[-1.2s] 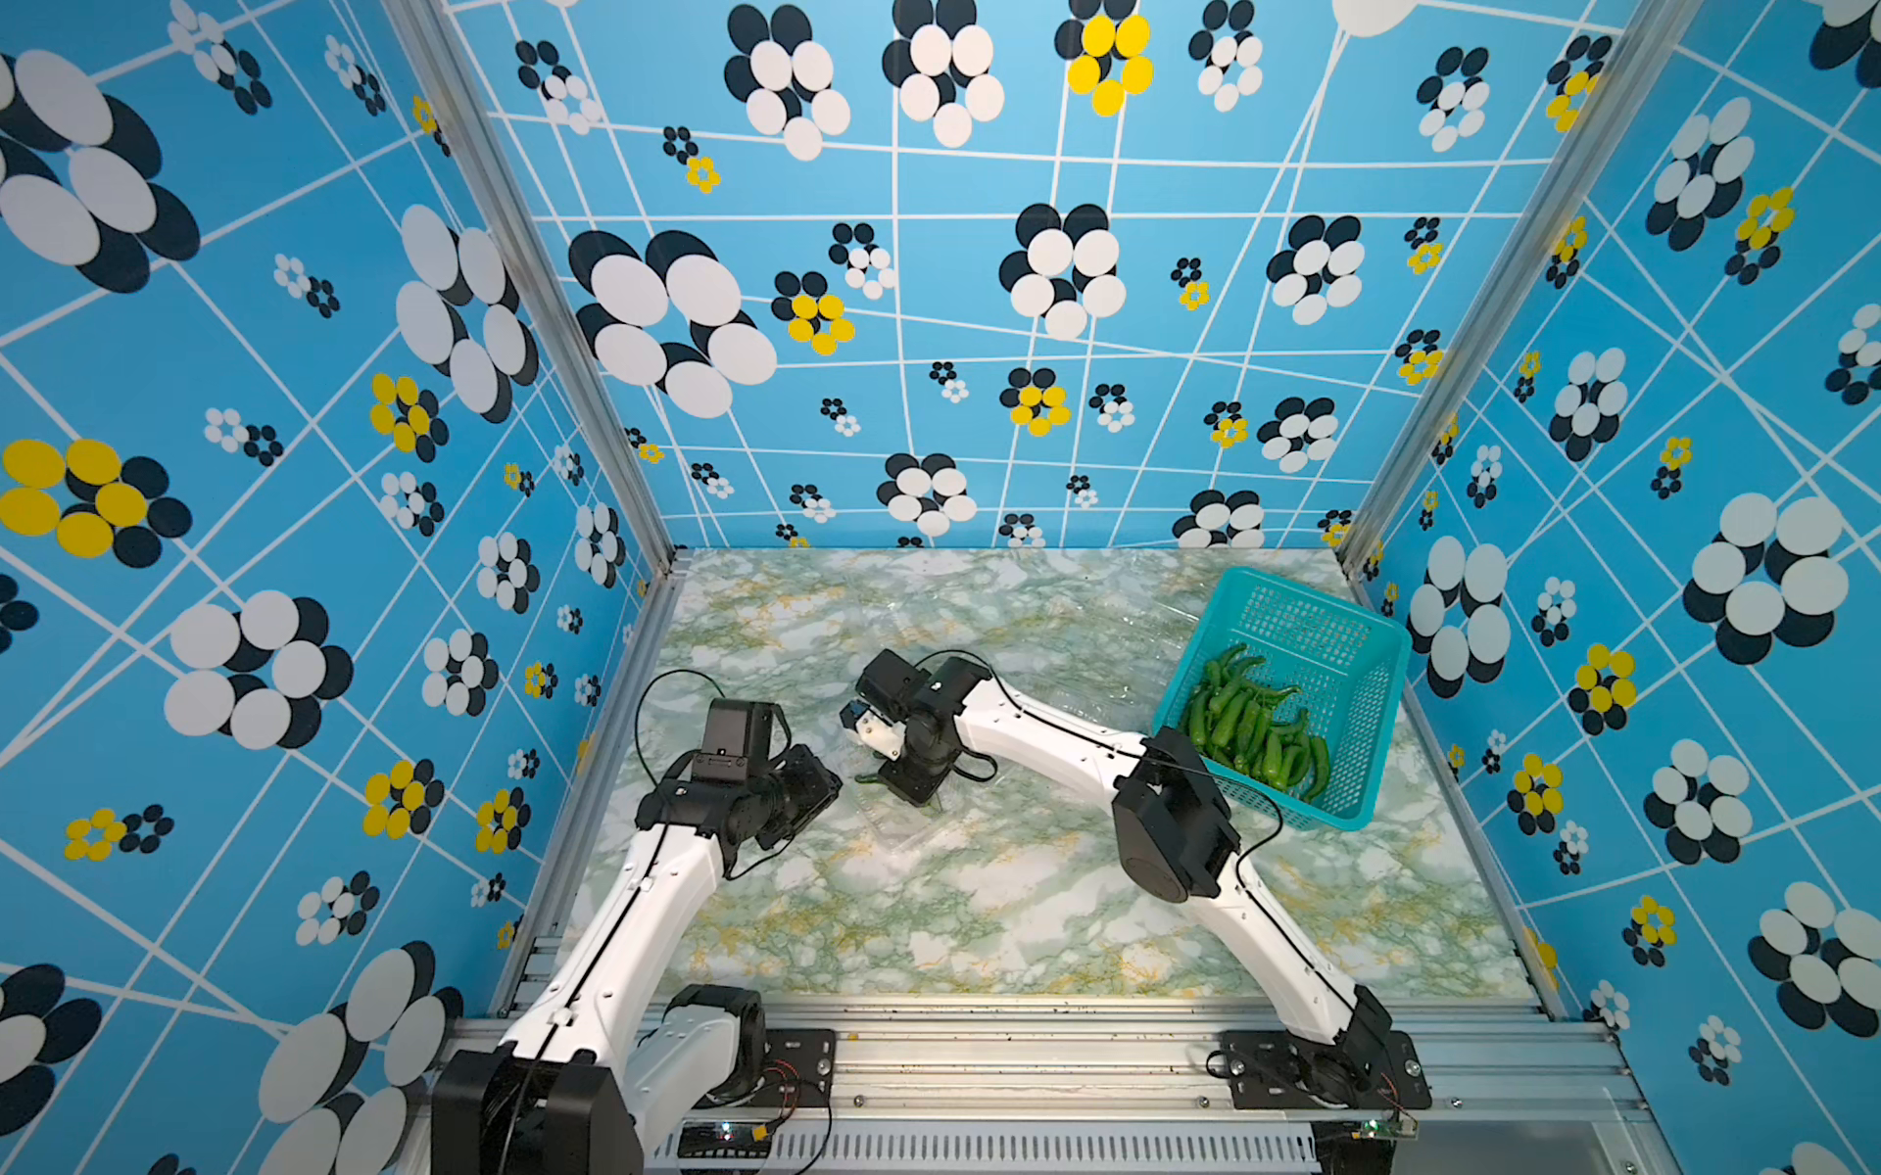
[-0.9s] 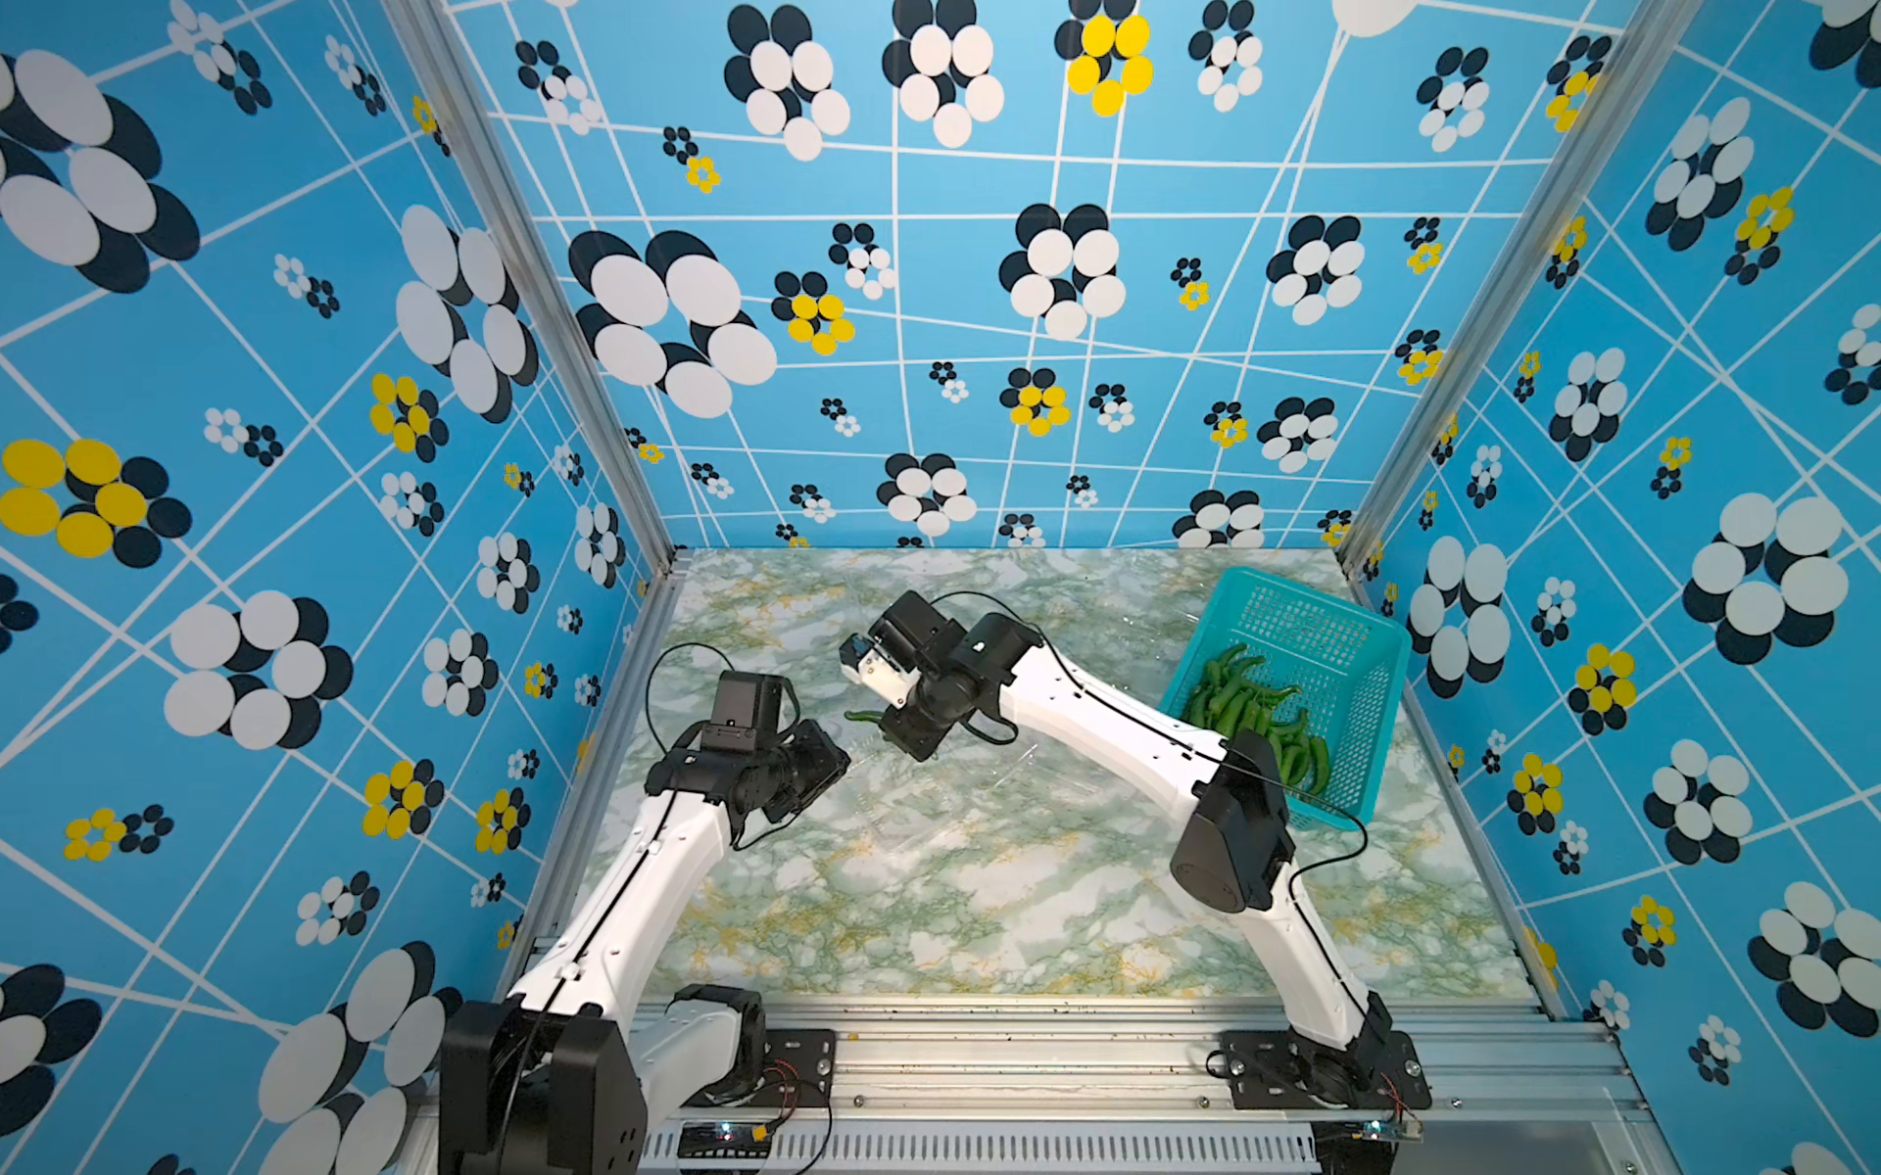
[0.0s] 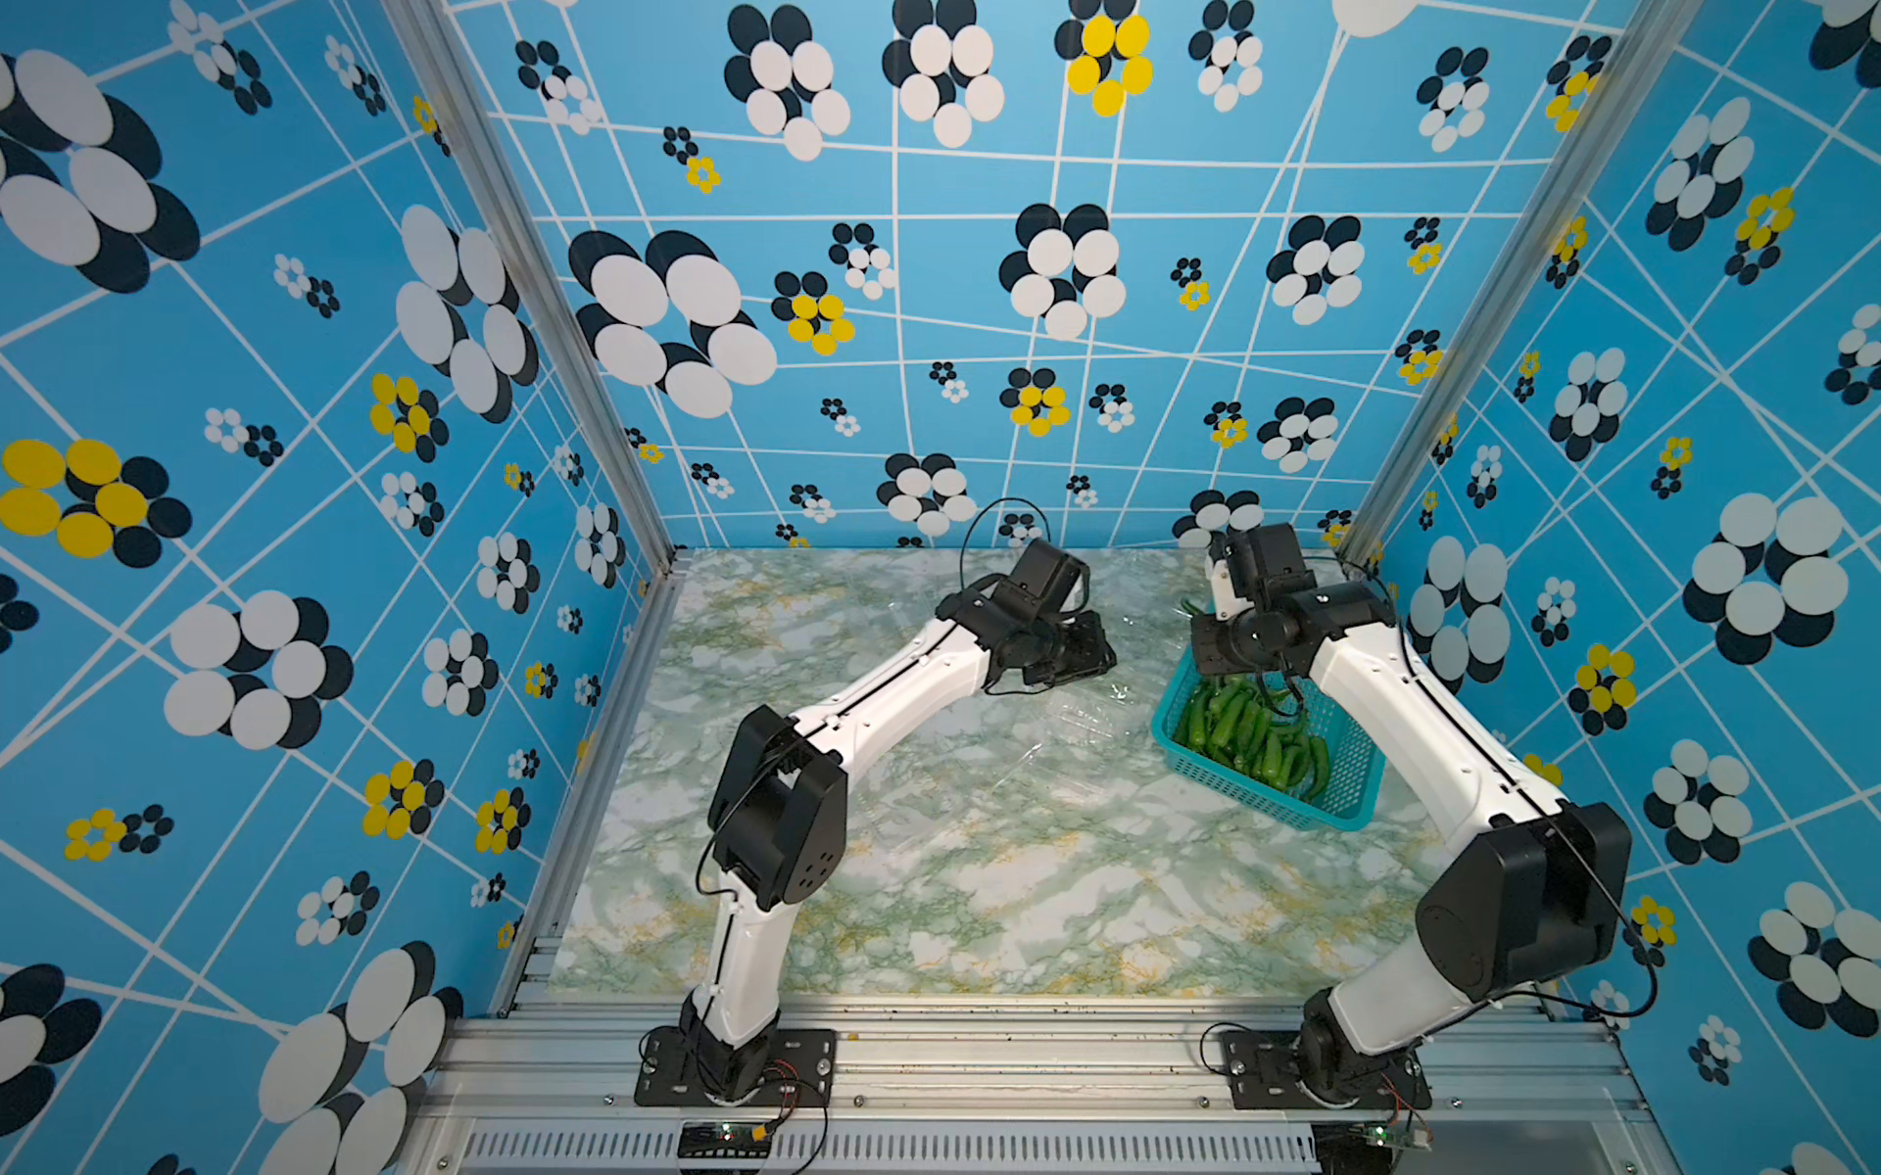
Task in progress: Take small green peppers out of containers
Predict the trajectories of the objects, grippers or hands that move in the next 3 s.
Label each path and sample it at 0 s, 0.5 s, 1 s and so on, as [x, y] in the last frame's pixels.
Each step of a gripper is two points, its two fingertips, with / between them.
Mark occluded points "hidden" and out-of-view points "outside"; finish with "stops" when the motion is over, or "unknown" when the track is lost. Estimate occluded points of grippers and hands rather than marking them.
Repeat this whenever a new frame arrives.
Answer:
small green pepper: [1202, 620] [1211, 714] [1214, 728] stops
left gripper: [1114, 664]/[1102, 637] [1158, 690]/[1149, 664] [1117, 720]/[1114, 693] [985, 695]/[964, 670] [878, 723]/[800, 716] [833, 737]/[735, 737] [832, 740]/[735, 740]
right gripper: [1202, 634]/[1205, 620] [1199, 720]/[1202, 699] [1193, 720]/[1196, 687] [1187, 699]/[1202, 666] [1198, 699]/[1259, 685] [1207, 715]/[1291, 709] [1214, 734]/[1302, 728]

